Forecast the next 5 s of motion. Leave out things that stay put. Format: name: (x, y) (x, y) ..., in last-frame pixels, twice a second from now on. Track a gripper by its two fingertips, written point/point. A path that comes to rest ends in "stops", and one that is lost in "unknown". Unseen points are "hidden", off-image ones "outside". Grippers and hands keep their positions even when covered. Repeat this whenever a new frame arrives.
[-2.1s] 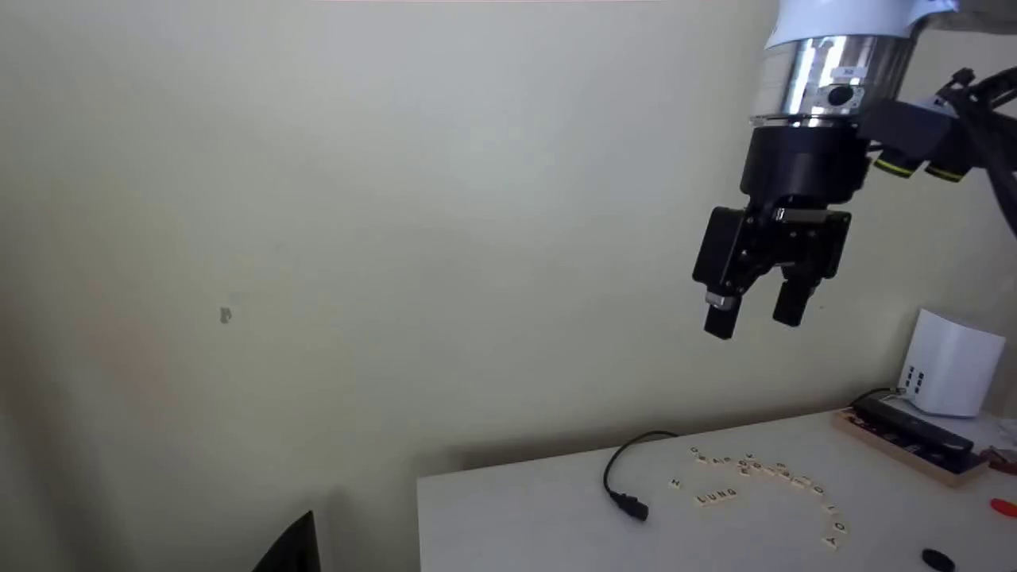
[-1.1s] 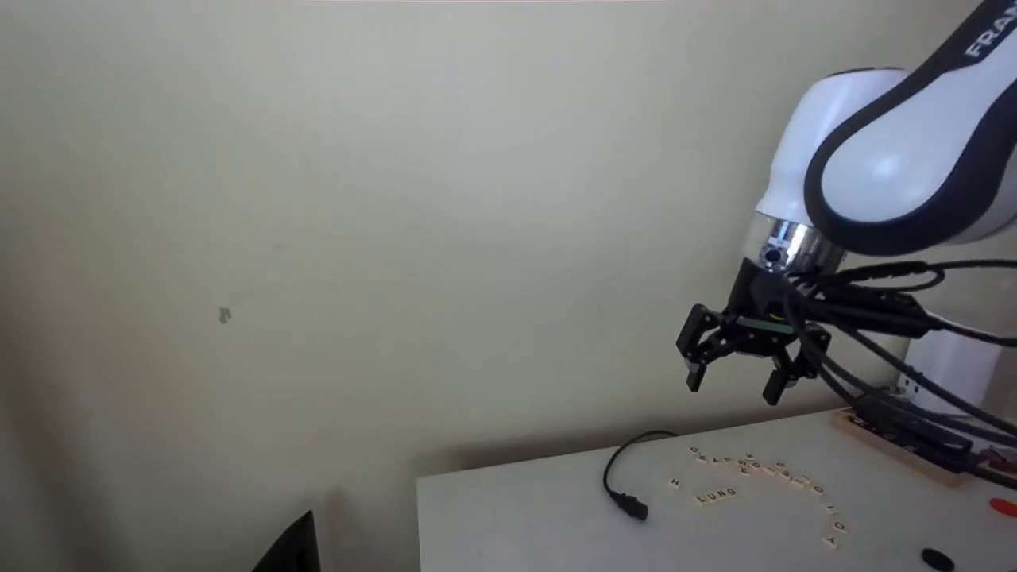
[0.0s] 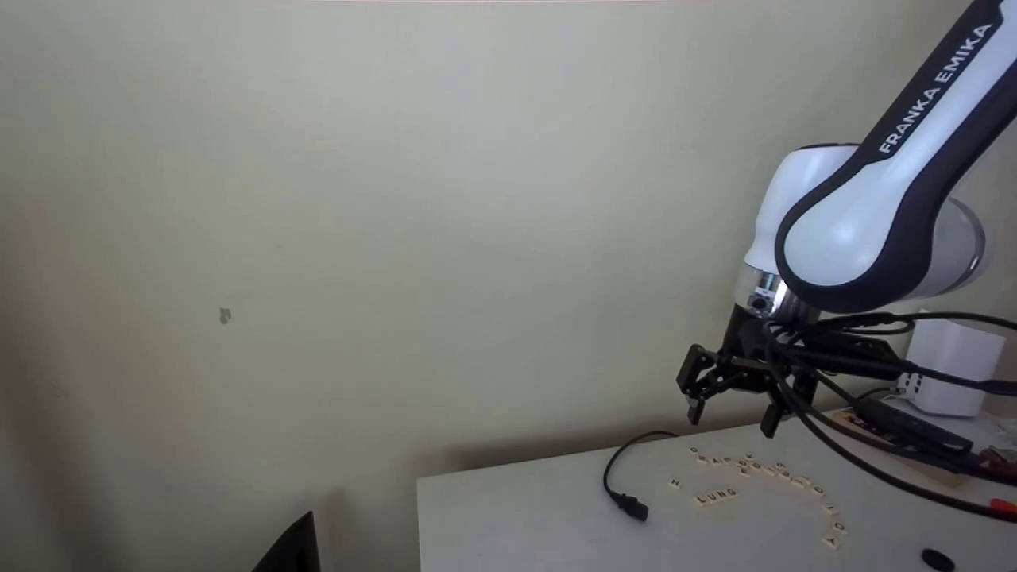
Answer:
gripper: (761, 432)/(694, 421) (748, 438)/(690, 431) (719, 461)/(696, 460) (705, 486)/(704, 486) (706, 492)/(705, 492) (708, 495)/(707, 495) (705, 495)/(704, 495) (701, 494)/(700, 494) (698, 496)/(697, 496) (693, 494)/(692, 494) (680, 488)/(679, 488)

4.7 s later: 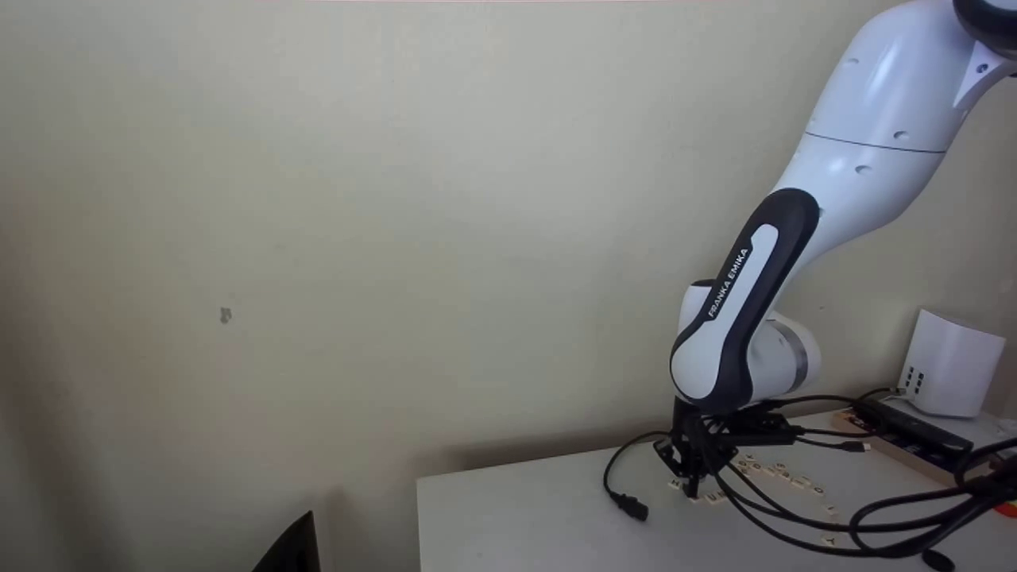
gripper: (689, 493)/(689, 493) (677, 487)/(676, 487) (674, 483)/(673, 483) (676, 469)/(676, 469) (717, 470)/(716, 470) (779, 499)/(779, 499) (804, 516)/(803, 516) (830, 532)/(830, 532) (843, 542)/(843, 542) (842, 546)/(841, 546) (832, 551)/(831, 552)

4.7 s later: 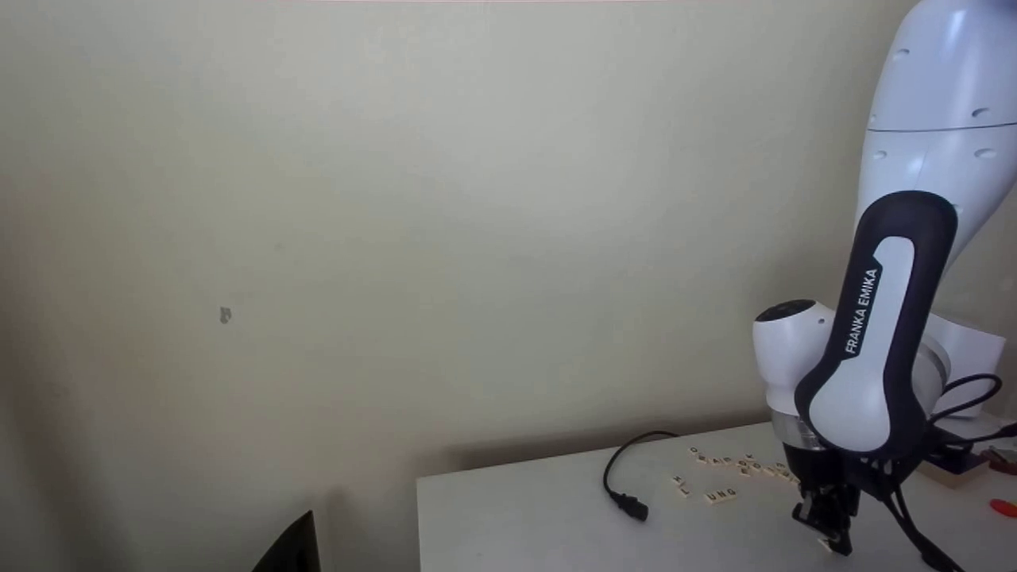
cream letter tile A: (826, 542) (807, 545) (777, 543) (751, 537) (731, 527) (714, 521) (703, 514) stops
gripper: (840, 548)/(839, 549) (821, 552)/(820, 552) (787, 550)/(787, 550) (759, 544)/(758, 544) (737, 536)/(737, 536) (718, 526)/(718, 526) (706, 519)/(706, 519) (699, 515)/(698, 514) (698, 514)/(697, 514) stops

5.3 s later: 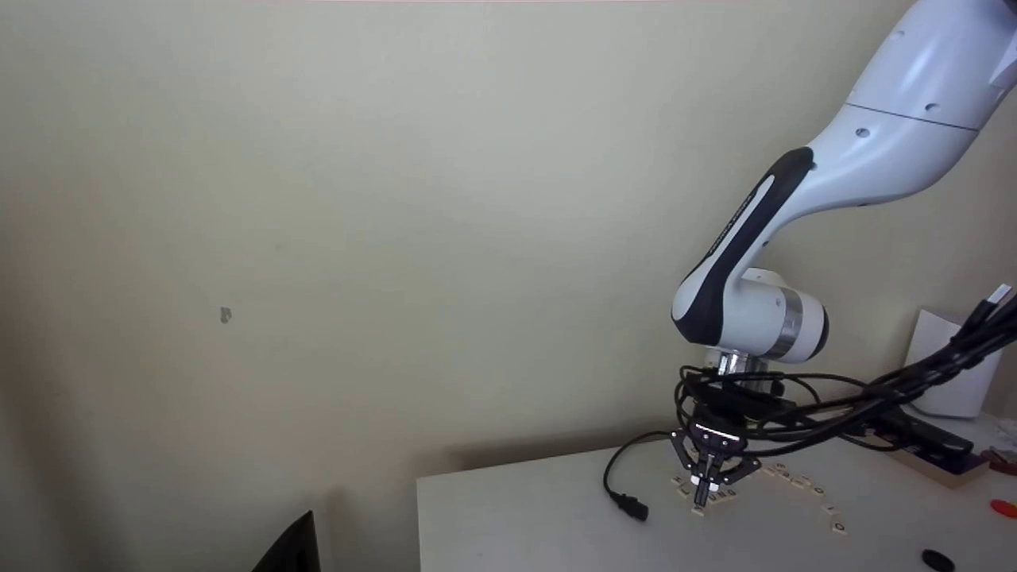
cream letter tile O: (839, 526) (839, 526) (839, 526) hidden hidden (839, 526) (838, 526) (838, 526) (829, 525) (806, 521) (779, 517)
gripper: (701, 504)/(701, 504) (752, 522)/(751, 522) (786, 531)/(786, 531) (824, 543)/(824, 543) (849, 535)/(848, 535) (855, 528)/(855, 527) (853, 524)/(852, 524) (842, 524)/(842, 524) (839, 530)/(838, 530) (807, 524)/(807, 524) (784, 521)/(784, 521)

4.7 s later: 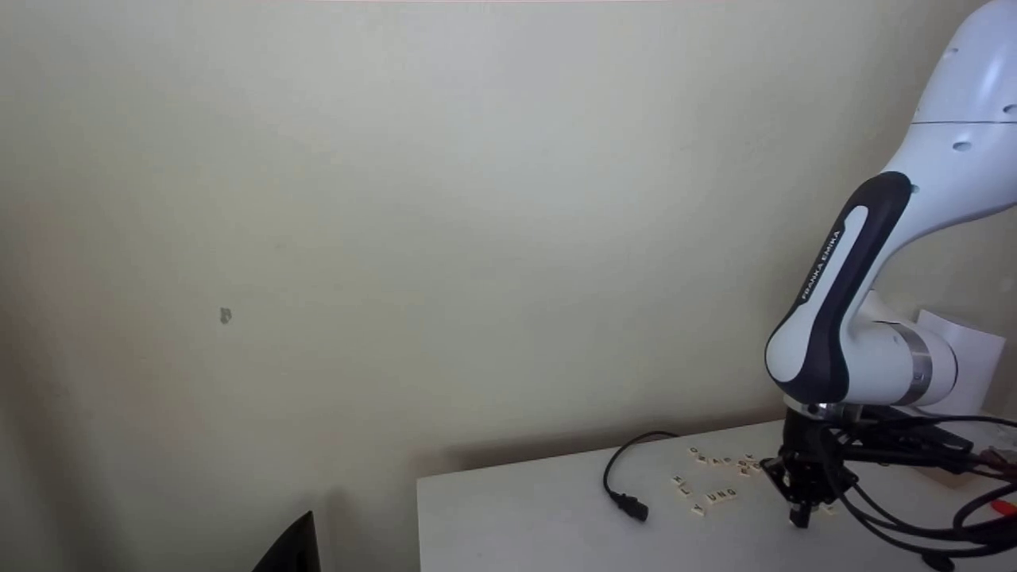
cream letter tile O: (796, 520) (771, 515) (752, 515) (739, 514) (728, 512) (717, 510) (713, 509) (709, 507) (706, 505) (702, 504) (696, 502)
gripper: (798, 523)/(797, 523) (776, 519)/(775, 519) (754, 519)/(754, 519) (743, 520)/(743, 520) (732, 518)/(732, 518) (721, 515)/(721, 516) (717, 514)/(717, 514) (715, 512)/(714, 512) (712, 509)/(711, 509) (706, 507)/(705, 507) (697, 505)/(696, 505)

